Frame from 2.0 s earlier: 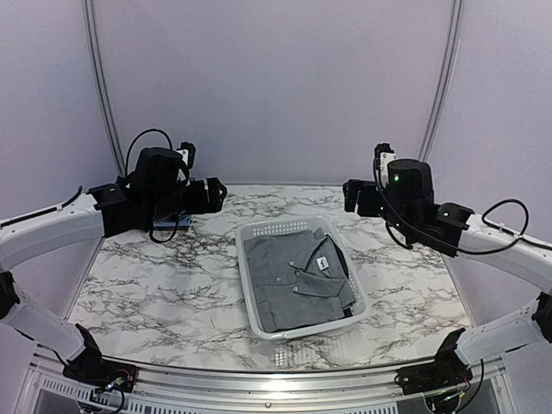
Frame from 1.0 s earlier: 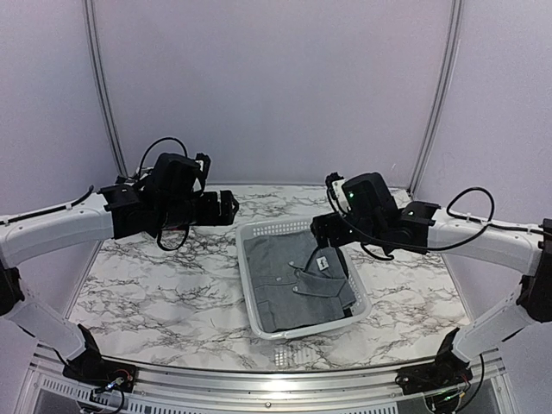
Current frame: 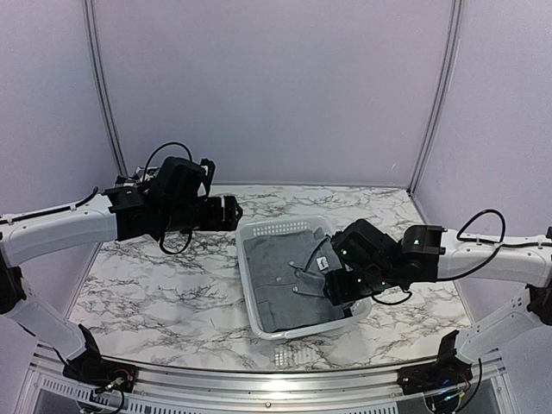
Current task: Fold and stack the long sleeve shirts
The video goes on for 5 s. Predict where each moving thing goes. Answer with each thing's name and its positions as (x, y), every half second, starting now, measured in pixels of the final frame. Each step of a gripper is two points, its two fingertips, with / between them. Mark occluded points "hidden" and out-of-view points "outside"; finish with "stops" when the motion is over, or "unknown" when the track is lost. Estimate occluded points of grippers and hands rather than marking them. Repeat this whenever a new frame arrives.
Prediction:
grey long sleeve shirt: (297, 279) (296, 279) (294, 278) (295, 268) (297, 256) (293, 245) (272, 174) (232, 153) (193, 160) (136, 181) (144, 204)
robot's left gripper: (207, 213)/(242, 213) (205, 212)/(240, 211) (208, 214)/(243, 213) (221, 231)/(250, 233) (238, 234)/(267, 234) (255, 212)/(255, 212) (252, 105)/(252, 105) (227, 50)/(227, 50) (150, 5)/(150, 5) (98, 29)/(98, 29) (139, 98)/(139, 98)
robot's right gripper: (324, 292)/(349, 286) (319, 287)/(344, 284) (321, 275)/(322, 274) (269, 220)/(269, 220) (244, 202)/(244, 202) (264, 188)/(276, 190) (335, 205)/(361, 210) (335, 240)/(362, 241) (262, 239)/(291, 235) (200, 249)/(226, 246) (196, 241)/(223, 241)

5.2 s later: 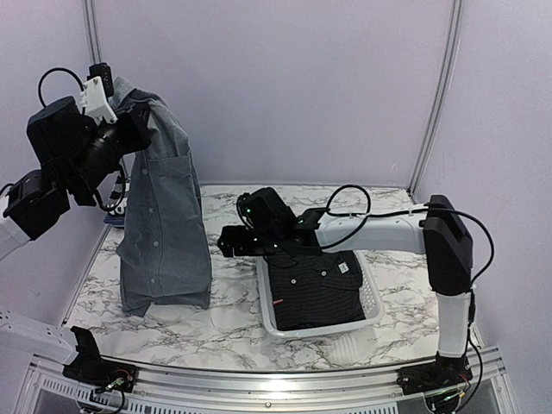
grey long sleeve shirt: (164, 216) (172, 219) (186, 224) (221, 211) (267, 224) (301, 251) (294, 256) (294, 256) (279, 256) (270, 256) (274, 257)
white plastic basket: (317, 279) (378, 284) (413, 281) (435, 282) (443, 282) stops
black pinstriped shirt: (316, 286) (374, 293) (409, 289) (432, 290) (440, 289) stops
robot's left gripper: (147, 107)/(147, 107) (161, 117)/(161, 117) (198, 130)/(198, 130) (236, 112)/(236, 112) (265, 51)/(265, 51) (213, 200)/(235, 186) (235, 248)/(259, 243) (255, 285)/(264, 284) (216, 273)/(216, 273) (203, 262)/(204, 262) (202, 262)/(202, 262)
robot's right gripper: (221, 243)/(250, 244) (294, 252)/(324, 254) (329, 255)/(360, 257) (356, 271)/(386, 275) (356, 228)/(386, 235) (326, 246)/(356, 245) (317, 244)/(345, 240) (328, 258)/(353, 254) (326, 265)/(341, 263) (299, 284)/(319, 281) (330, 275)/(330, 275)

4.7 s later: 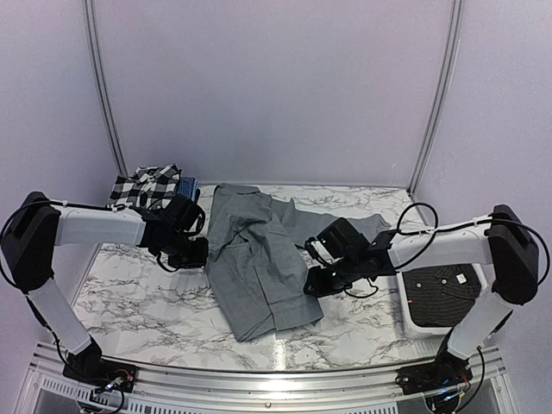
grey long sleeve shirt: (271, 256) (278, 257) (277, 257) (266, 256) (265, 253) (263, 246) (262, 240) (261, 238) (257, 233) (270, 229) (283, 235)
robot's left gripper: (204, 262)/(204, 262) (201, 253)/(201, 253) (190, 248)/(206, 247) (224, 223)/(249, 229) (233, 221)/(250, 226) (211, 203)/(211, 203) (176, 170)/(176, 170) (171, 167)/(171, 167) (160, 158)/(160, 158) (135, 142)/(135, 142) (159, 153)/(159, 153)
robot's right gripper: (305, 290)/(312, 289) (344, 267)/(344, 267) (337, 246)/(337, 246) (258, 215)/(258, 215) (244, 210)/(244, 210) (263, 204)/(279, 207) (300, 224)/(313, 227) (300, 218)/(313, 222) (304, 223)/(305, 223) (353, 202)/(353, 202) (341, 196)/(355, 198)

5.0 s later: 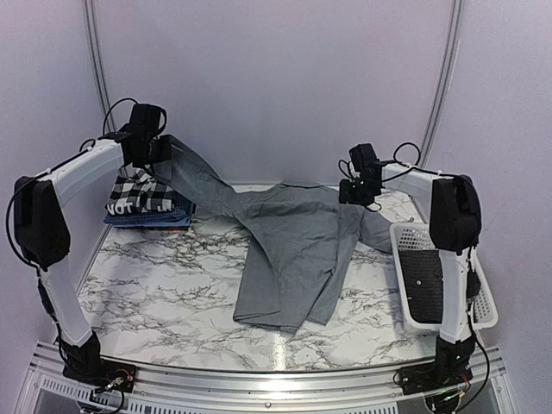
grey long sleeve shirt: (284, 235) (270, 229) (274, 236) (274, 236) (274, 236) (274, 236) (274, 236) (274, 236) (274, 238) (273, 247) (271, 257)
robot's left gripper: (158, 151)/(158, 151) (139, 131)/(139, 131) (132, 140)/(155, 134) (154, 172)/(180, 164) (201, 256)/(229, 254) (246, 284)/(273, 289) (250, 299)/(268, 304) (248, 300)/(248, 300) (227, 288)/(227, 288) (190, 287)/(190, 287) (170, 319)/(170, 319)
robot's right gripper: (339, 200)/(353, 201) (301, 246)/(317, 243) (307, 270)/(326, 266) (324, 282)/(343, 279) (324, 299)/(340, 296) (326, 304)/(342, 301) (326, 304)/(343, 301) (317, 310)/(333, 306) (315, 316)/(326, 313) (349, 320)/(349, 320) (363, 328)/(363, 328)

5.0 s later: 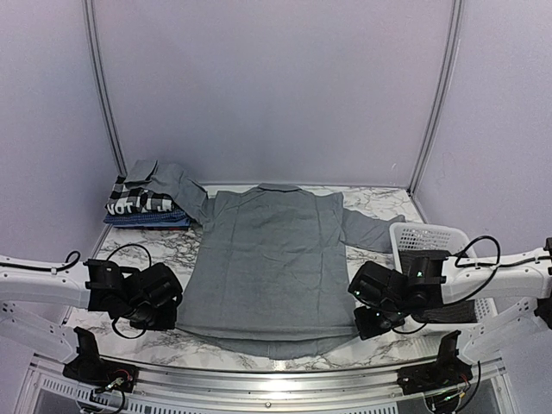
robot's left gripper: (170, 320)/(170, 320) (166, 325)/(171, 325) (158, 282)/(182, 281) (139, 198)/(163, 192) (145, 169)/(165, 166) (137, 173)/(152, 171) (135, 175)/(149, 173) (133, 169)/(144, 167) (133, 172)/(148, 171) (132, 177)/(145, 176) (134, 177)/(137, 177)
robot's right gripper: (363, 328)/(363, 328) (363, 342)/(368, 341) (340, 319)/(362, 312) (318, 278)/(342, 274) (305, 260)/(329, 257) (304, 262)/(328, 258) stops

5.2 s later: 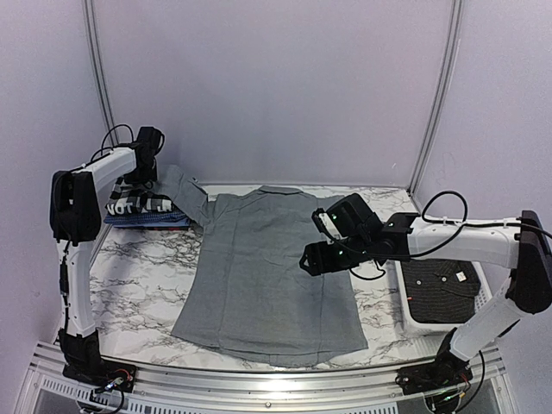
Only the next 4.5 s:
grey long sleeve shirt: (271, 262) (271, 263) (272, 263) (274, 267) (276, 271) stops
robot's left gripper: (135, 178)/(135, 178) (136, 163)/(136, 163) (178, 153)/(178, 153) (248, 205)/(248, 205) (266, 223)/(266, 223) (268, 253)/(281, 249) (261, 266)/(268, 265) (261, 276)/(267, 275) stops
robot's right gripper: (301, 264)/(325, 260) (300, 265)/(323, 261) (303, 254)/(326, 251) (302, 233)/(323, 236) (295, 226)/(314, 233) (293, 237)/(313, 247) (294, 256)/(311, 262) (287, 264)/(303, 269) (279, 267)/(293, 273) (277, 272)/(287, 277)

